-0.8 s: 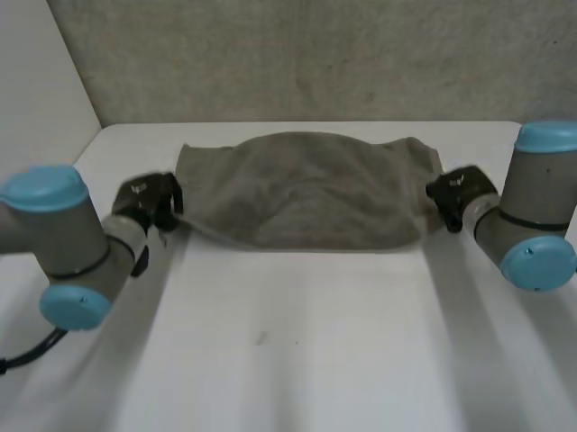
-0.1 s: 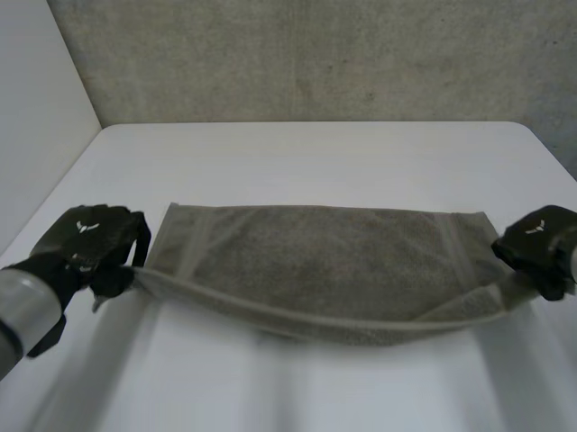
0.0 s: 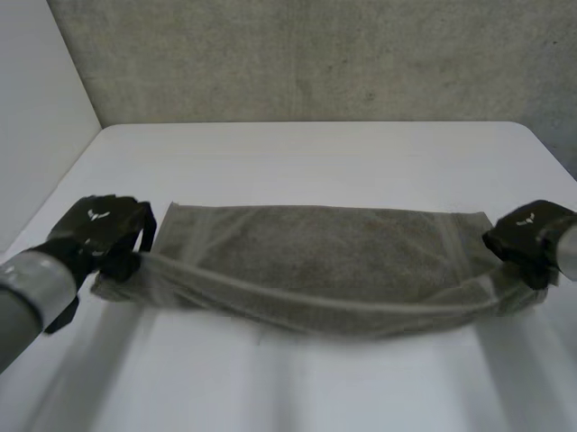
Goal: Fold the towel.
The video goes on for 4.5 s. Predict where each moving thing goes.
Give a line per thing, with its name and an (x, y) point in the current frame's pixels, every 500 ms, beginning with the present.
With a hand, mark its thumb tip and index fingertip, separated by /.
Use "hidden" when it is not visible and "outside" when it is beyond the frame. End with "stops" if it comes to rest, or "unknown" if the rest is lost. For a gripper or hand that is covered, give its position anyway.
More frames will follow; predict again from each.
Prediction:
gray towel: (325, 267) (327, 259) (329, 251) (327, 246) (362, 251) (353, 255) (345, 259) (337, 264) (327, 269) (302, 274)
left robot hand: (137, 262)/(144, 251) (155, 250)/(162, 210) (173, 239)/(181, 170) (184, 238)/(190, 153) (185, 248)/(190, 161) (183, 248)/(189, 160) (197, 253)/(205, 162) (211, 257)/(223, 165) (221, 259)/(235, 165) (199, 245)/(203, 150)
right robot hand: (517, 269)/(487, 241) (510, 263)/(484, 226) (504, 257)/(481, 211) (502, 261)/(482, 221) (551, 263)/(537, 237) (325, 220)/(303, 202) (343, 219)/(322, 197) (385, 221)/(366, 195) (402, 231)/(385, 201) (258, 290)/(243, 266)

